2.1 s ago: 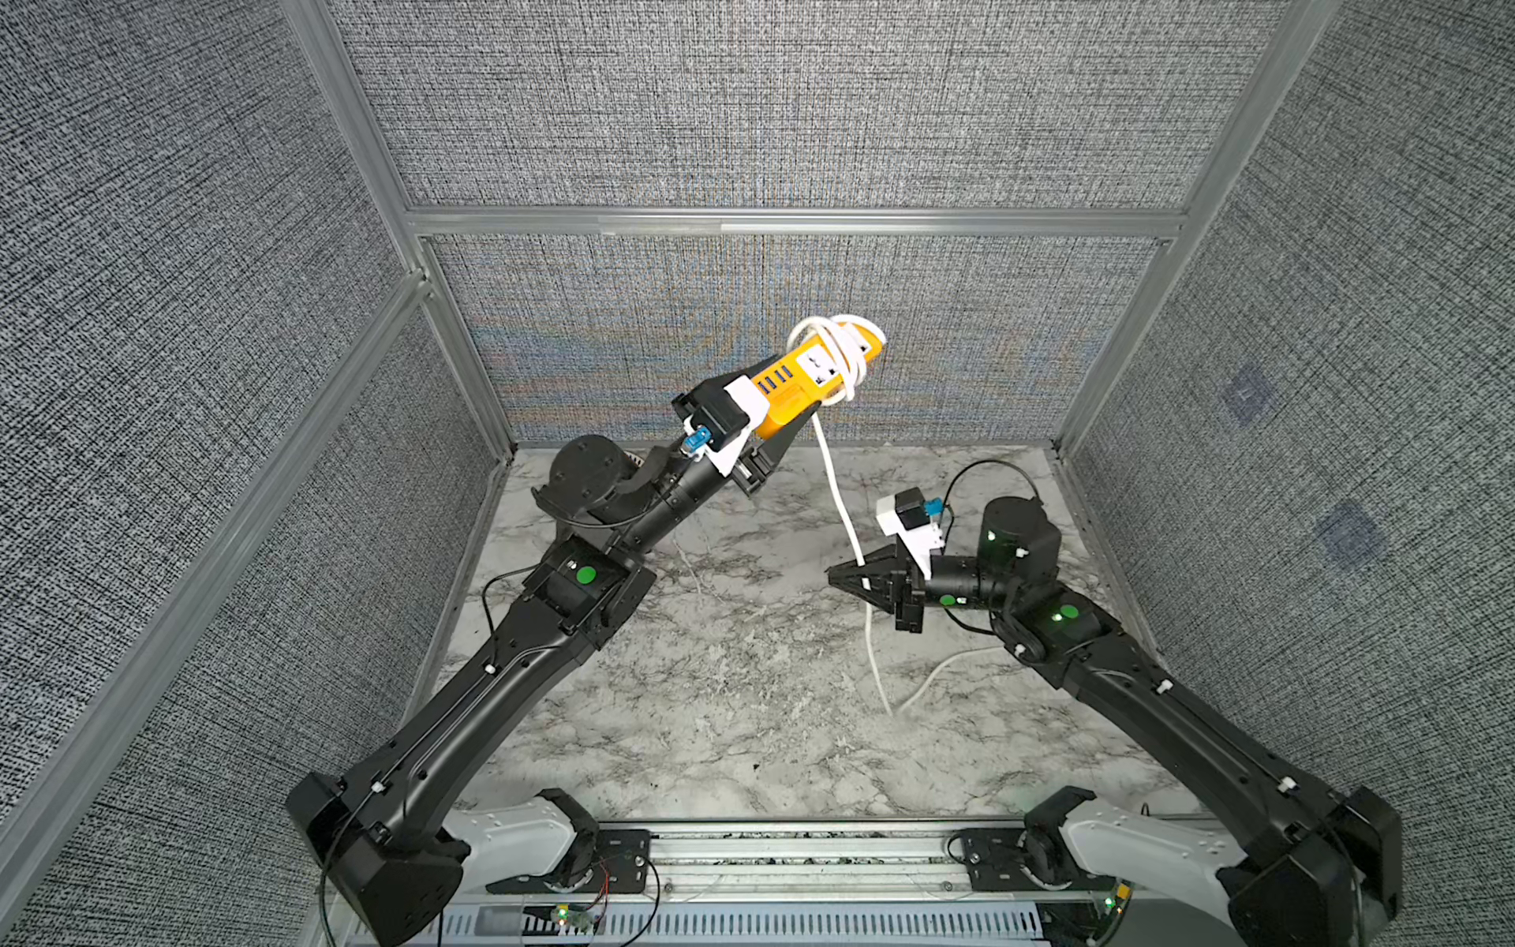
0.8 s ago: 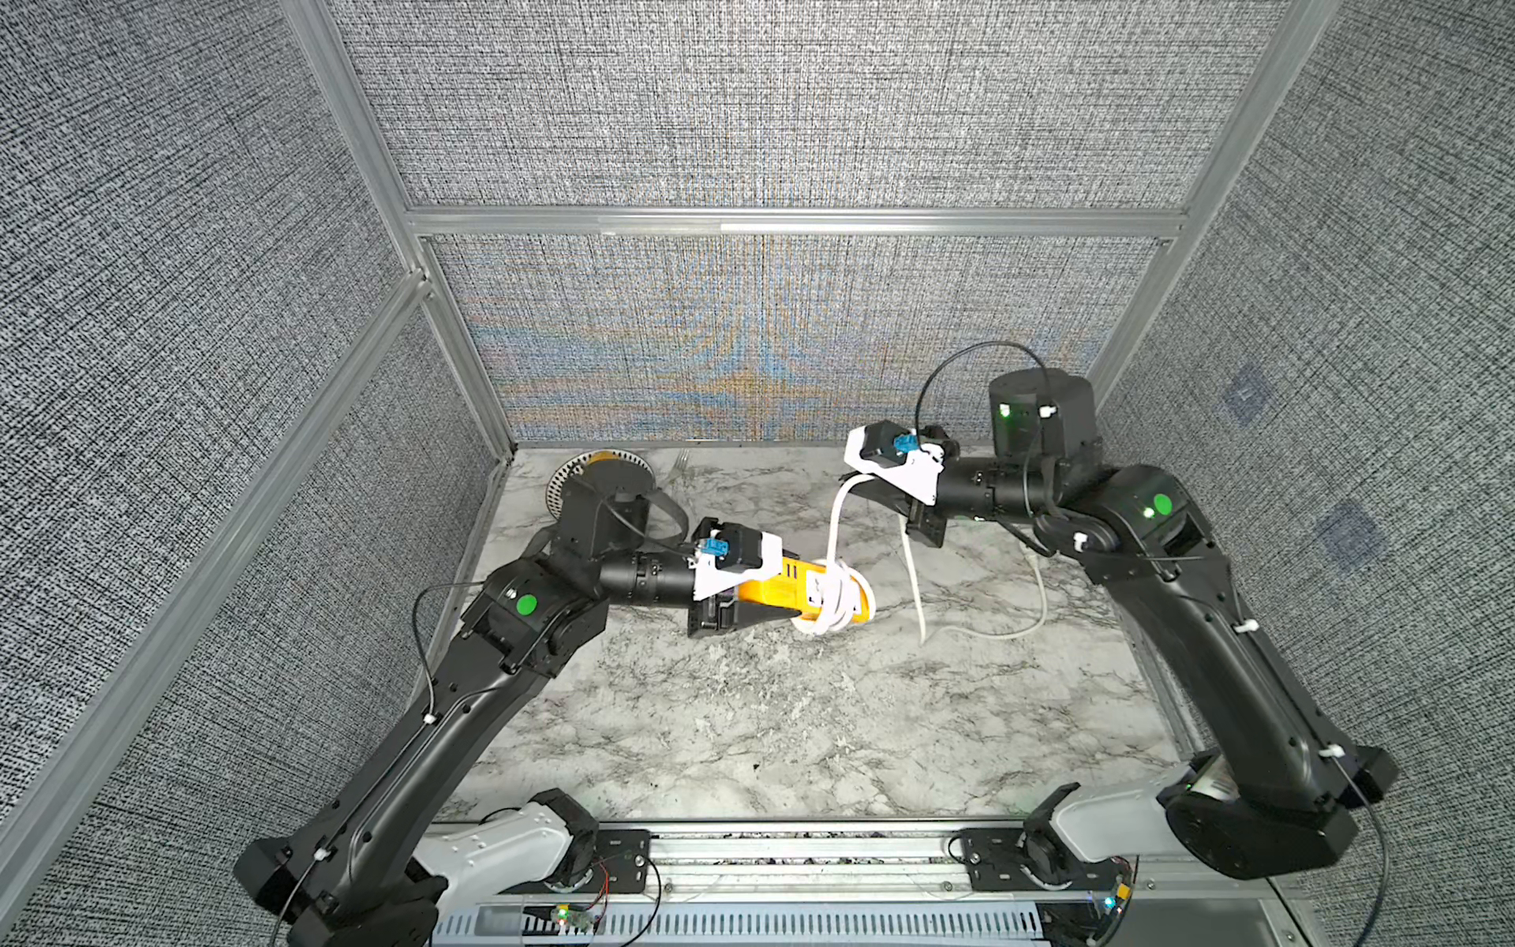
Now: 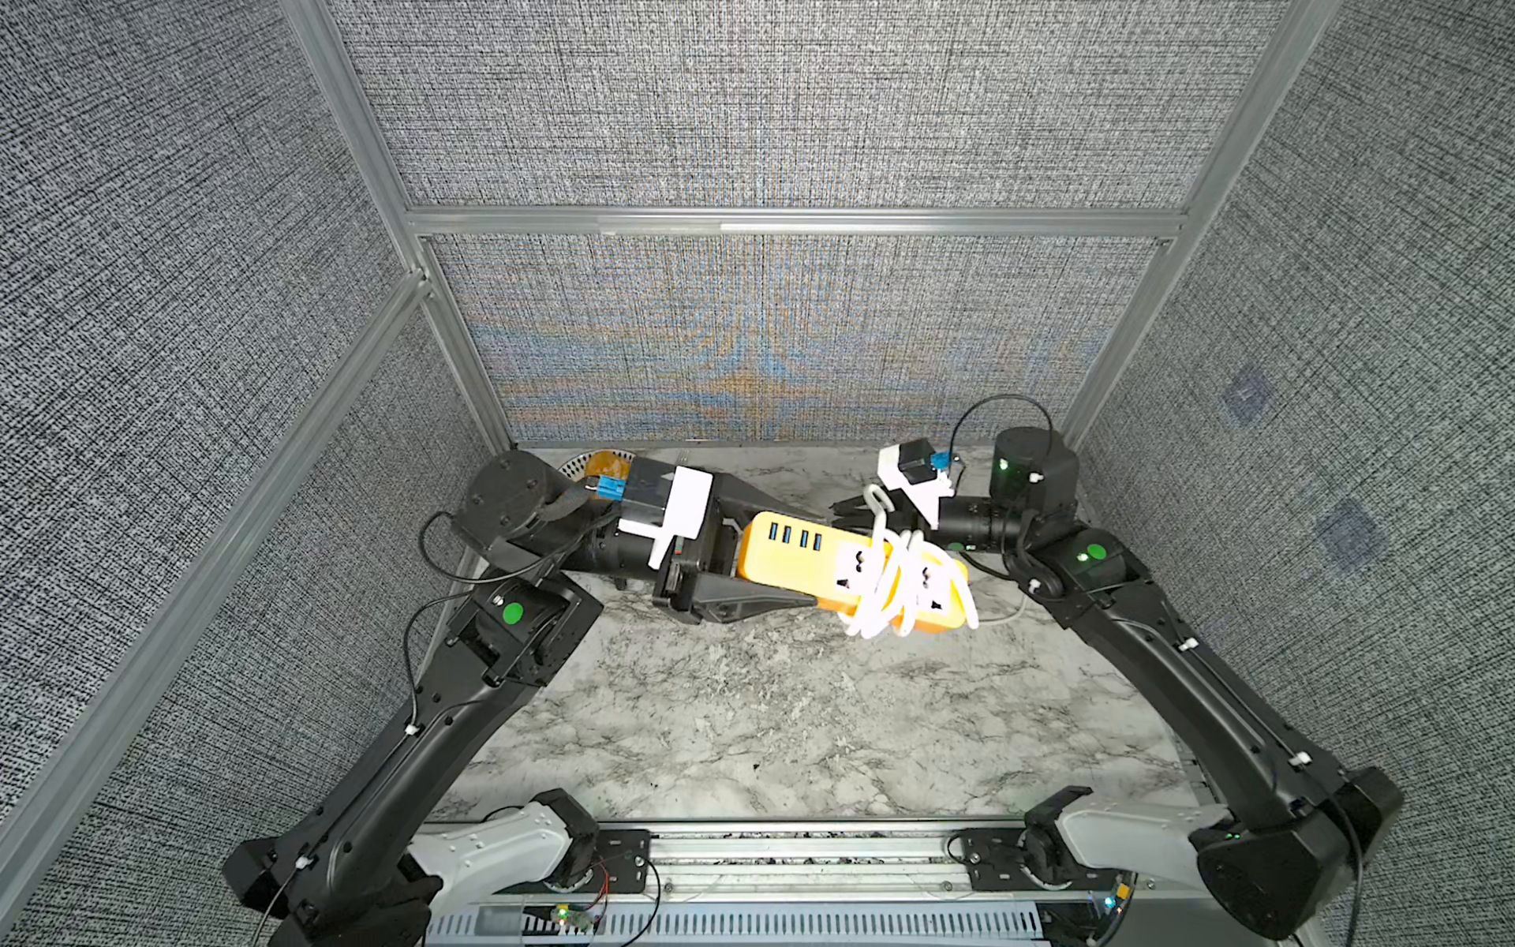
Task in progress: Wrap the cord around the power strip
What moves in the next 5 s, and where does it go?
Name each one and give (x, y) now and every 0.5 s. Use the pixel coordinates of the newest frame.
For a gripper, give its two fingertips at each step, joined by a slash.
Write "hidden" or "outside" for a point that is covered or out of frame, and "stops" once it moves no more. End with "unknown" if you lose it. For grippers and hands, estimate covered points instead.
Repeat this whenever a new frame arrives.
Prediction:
orange power strip: (852, 571) (838, 477) (824, 384) (815, 350) (786, 383) (785, 456) (809, 537) (845, 548) (864, 512) (844, 412) (810, 349)
white power cord: (909, 578) (888, 509) (866, 440) (852, 430) (835, 449) (845, 470) (864, 519) (887, 555) (909, 526) (887, 441) (846, 396)
robot's left gripper: (825, 526)/(814, 592) (811, 449)/(822, 511) (780, 367)/(814, 408) (774, 330)/(815, 364) (748, 353)/(784, 380) (766, 429)/(790, 462) (793, 519)/(799, 564) (824, 517)/(822, 565) (835, 472)/(831, 531) (802, 382)/(823, 435) (771, 325)/(808, 358)
robot's right gripper: (833, 523)/(835, 509) (834, 558)/(836, 544) (826, 564)/(828, 556) (820, 577)/(820, 575) (841, 560)/(842, 557) (873, 461)/(875, 458) (860, 434)/(862, 430) (822, 494)/(822, 490) (824, 531)/(825, 518) (828, 545)/(830, 533) (831, 560)/(831, 557)

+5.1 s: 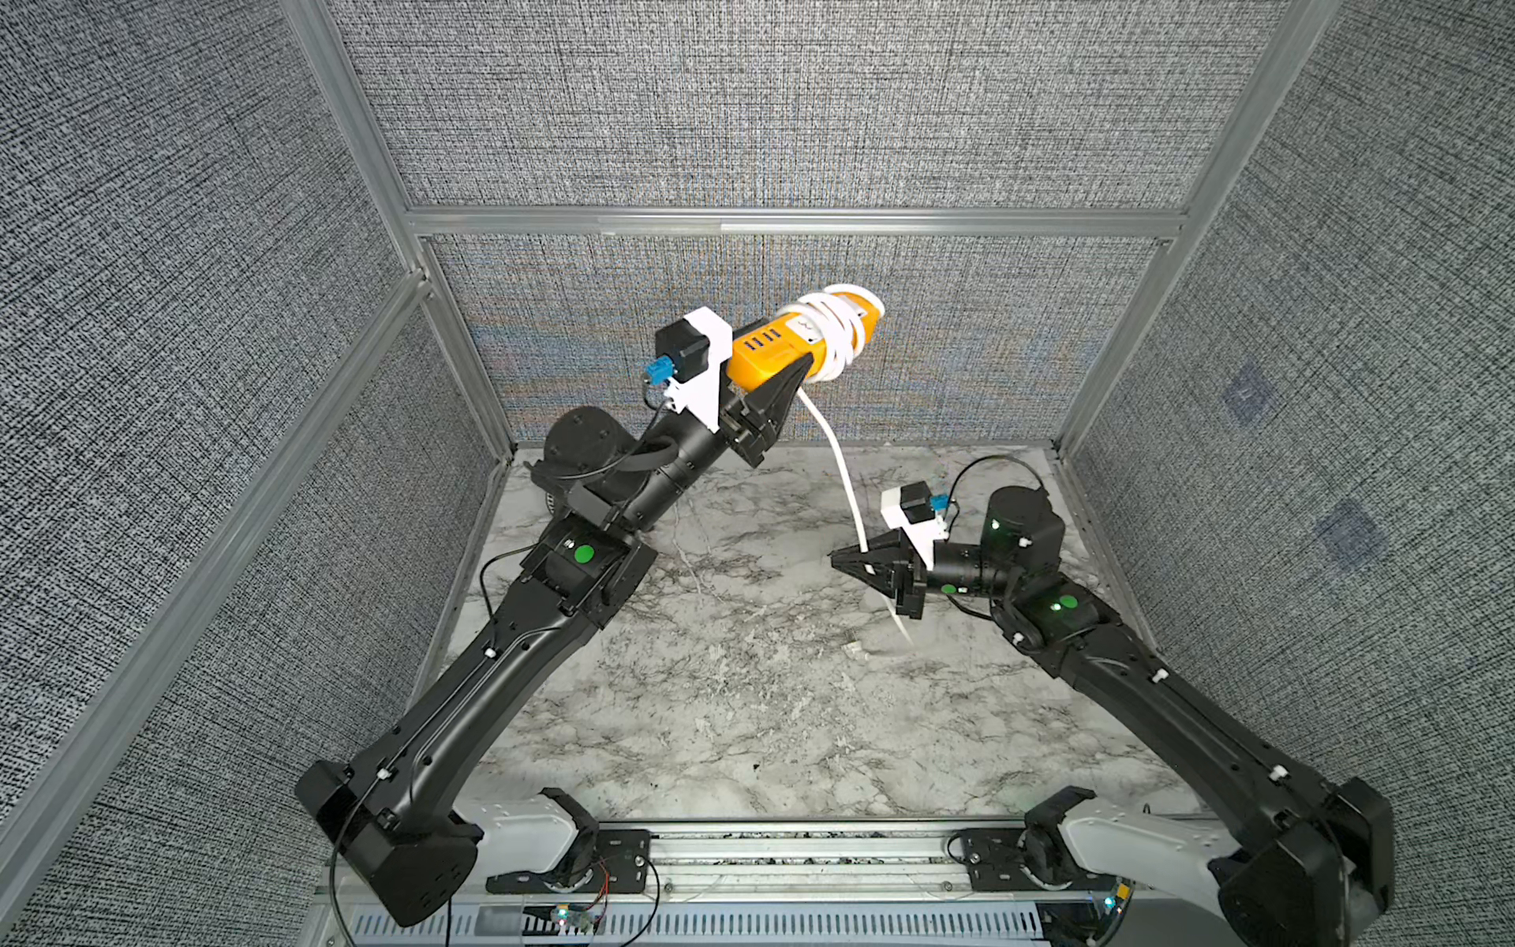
orange power strip: (805, 341) (784, 393) (788, 481) (817, 547) (869, 533) (873, 520) (847, 389) (794, 393) (782, 484) (805, 567) (880, 564)
white power cord: (840, 391) (852, 471) (847, 478) (857, 530) (897, 549) (912, 532) (877, 418) (812, 423) (816, 488) (839, 559) (904, 575)
robot's left gripper: (767, 323)/(806, 353) (756, 375)/(790, 402) (770, 459)/(792, 496) (797, 519)/(806, 563) (847, 494)/(851, 541) (845, 479)/(838, 551) (809, 345)/(844, 391) (775, 361)/(811, 387) (762, 455)/(786, 490) (788, 537)/(794, 583) (866, 523)/(862, 569)
robot's right gripper: (831, 561)/(832, 558) (873, 509)/(874, 506) (883, 419)/(884, 415) (832, 420)/(833, 416) (809, 482)/(809, 478) (832, 513)/(832, 511) (819, 565)/(819, 562) (793, 576)/(794, 572) (859, 492)/(861, 488) (867, 434)/(869, 430) (792, 501)/(792, 497)

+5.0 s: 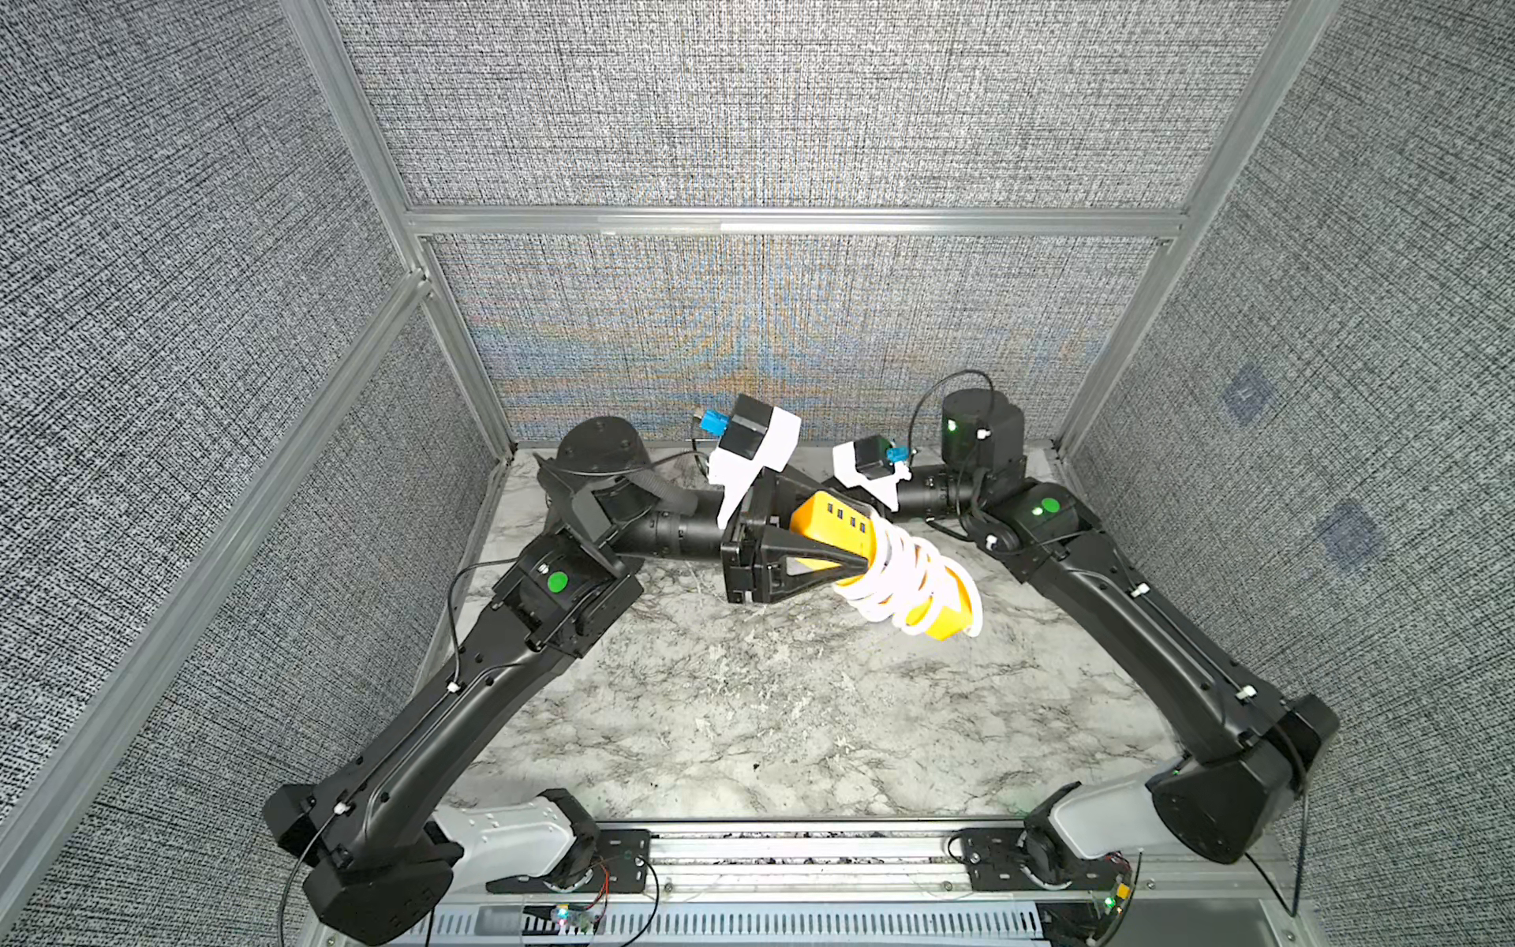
orange power strip: (885, 563) (898, 534) (882, 482) (834, 410) (786, 454) (782, 526) (797, 559) (808, 572) (819, 585) (820, 574) (808, 557)
white power cord: (909, 575) (926, 547) (915, 490) (855, 418) (804, 456) (804, 525) (819, 564) (830, 577) (840, 590) (847, 583) (830, 564)
robot's left gripper: (868, 520)/(865, 567) (875, 493)/(868, 555) (856, 427)/(871, 486) (810, 383)/(846, 417) (752, 400)/(785, 432) (774, 505)/(790, 544) (797, 534)/(804, 575) (806, 539)/(810, 580) (814, 540)/(810, 589) (817, 524)/(818, 568) (804, 527)/(812, 570)
robot's right gripper: (791, 505)/(791, 502) (815, 527)/(815, 518) (823, 541)/(823, 534) (828, 538)/(830, 530) (851, 528)/(855, 520) (826, 473)/(829, 464) (800, 496)/(800, 487) (809, 514)/(810, 504) (822, 504)/(827, 481) (830, 490)/(840, 466) (841, 469)/(854, 443)

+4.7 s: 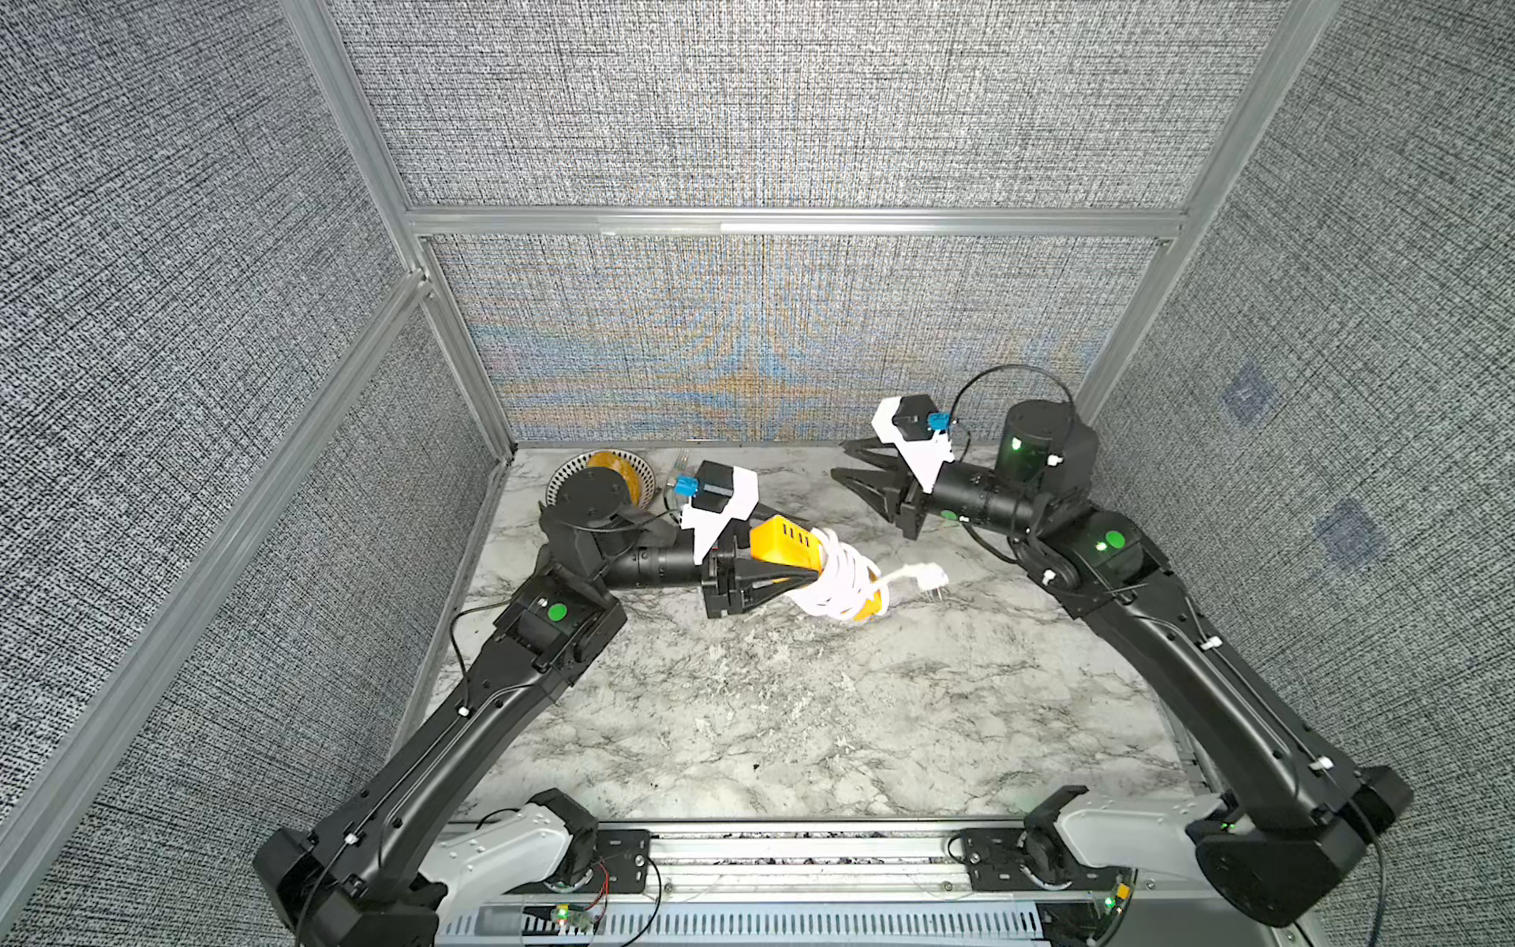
orange power strip: (819, 568) (800, 549) (816, 504) (804, 447) (794, 422) (801, 424) (811, 430) (815, 438) (819, 455) (829, 470) (834, 471)
white power cord: (847, 580) (819, 554) (839, 530) (828, 461) (829, 441) (833, 439) (837, 443) (837, 455) (835, 465) (848, 481) (853, 481)
robot's left gripper: (810, 528)/(816, 571) (798, 519)/(808, 563) (806, 462)/(822, 504) (779, 425)/(802, 464) (753, 386)/(778, 413) (764, 387)/(788, 416) (778, 398)/(800, 427) (784, 406)/(806, 439) (789, 430)/(813, 463) (733, 479)/(786, 535) (708, 537)/(741, 506)
robot's right gripper: (832, 472)/(844, 449) (855, 480)/(872, 447) (902, 467)/(940, 448) (906, 511)/(941, 462) (894, 468)/(912, 429) (912, 418)/(882, 463) (891, 400)/(861, 442) (873, 407)/(856, 435) (864, 428)/(854, 450) (875, 440)/(867, 459) (881, 439)/(878, 455)

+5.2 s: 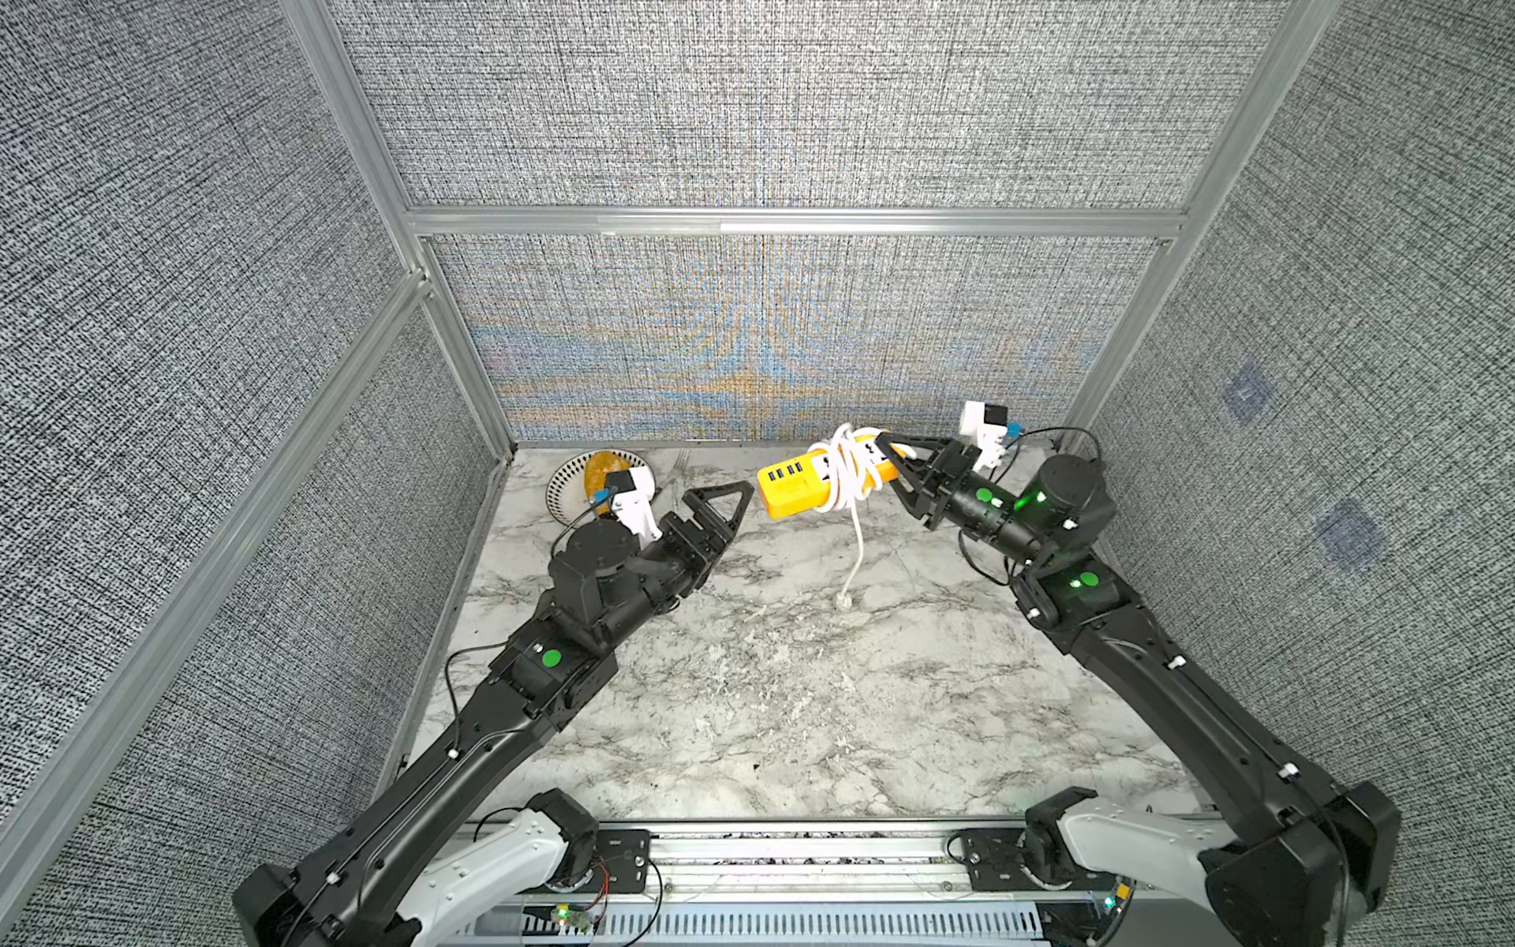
orange power strip: (833, 473) (814, 485) (802, 481) (806, 482) (818, 481) (827, 484) (835, 486) (875, 481) (846, 437) (784, 434) (762, 478)
white power cord: (852, 483) (833, 492) (823, 487) (827, 487) (842, 486) (853, 489) (859, 490) (887, 488) (860, 457) (804, 462) (782, 486)
robot's left gripper: (726, 528)/(750, 489) (753, 513)/(766, 474) (763, 501)/(767, 483) (763, 489)/(766, 474) (776, 488)/(777, 469) (784, 493)/(784, 474) (788, 496)/(789, 476) (850, 492)/(850, 470) (783, 439)/(784, 417) (737, 426)/(747, 411) (718, 468)/(735, 462)
robot's right gripper: (879, 437)/(876, 452) (855, 449)/(854, 464) (844, 448)/(843, 462) (924, 425)/(941, 438) (867, 574)/(896, 532) (846, 554)/(865, 531) (845, 510)/(847, 508) (792, 508)/(793, 505) (827, 579)/(828, 576) (802, 601)/(804, 596) (828, 505)/(830, 500)

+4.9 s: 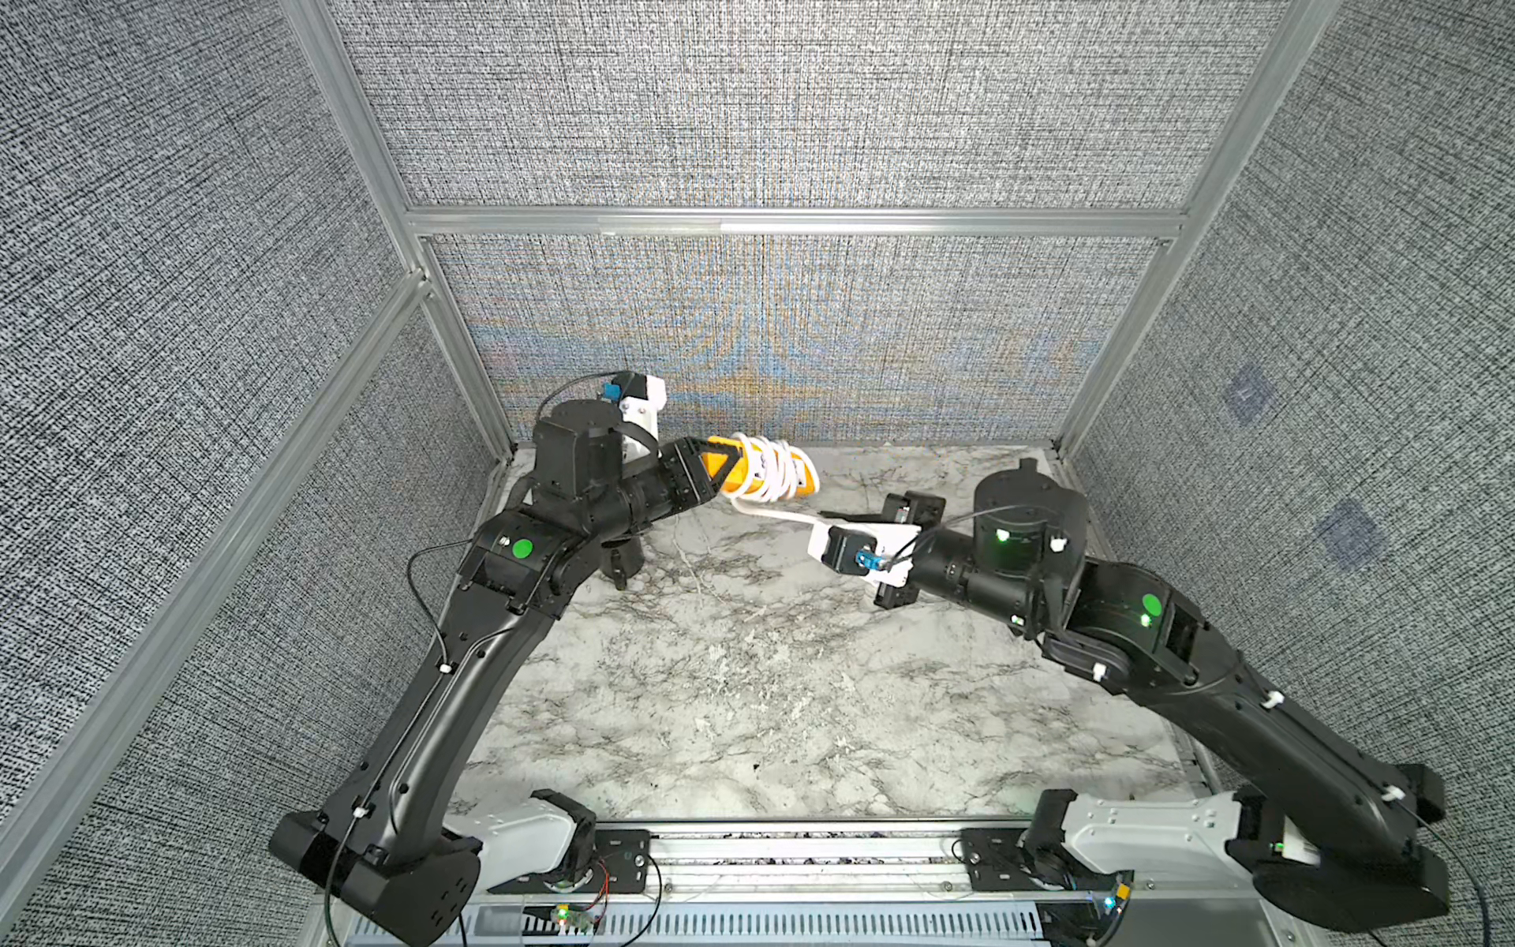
orange power strip: (760, 469) (772, 537) (802, 568) (821, 586) (831, 581) (840, 556) (825, 491) (804, 468) (777, 510) (784, 571) (793, 626)
white power cord: (781, 478) (786, 535) (818, 564) (838, 582) (850, 580) (859, 556) (844, 497) (820, 479) (788, 516) (791, 580) (799, 631)
robot's left gripper: (718, 460)/(734, 453) (734, 527)/(750, 524) (763, 562)/(773, 558) (778, 577)/(785, 572) (783, 568)/(788, 563) (788, 541)/(791, 535) (781, 490)/(786, 481) (763, 461)/(770, 449) (749, 481)/(764, 476) (754, 547)/(770, 547) (771, 606)/(783, 603)
robot's right gripper: (824, 519)/(825, 514) (831, 456)/(832, 451) (807, 482)/(806, 478) (820, 512)/(822, 474) (846, 539)/(853, 499) (843, 555)/(845, 546) (835, 570)/(836, 566) (791, 567)/(792, 563) (788, 565)/(789, 560) (796, 573)/(796, 569) (801, 611)/(801, 608)

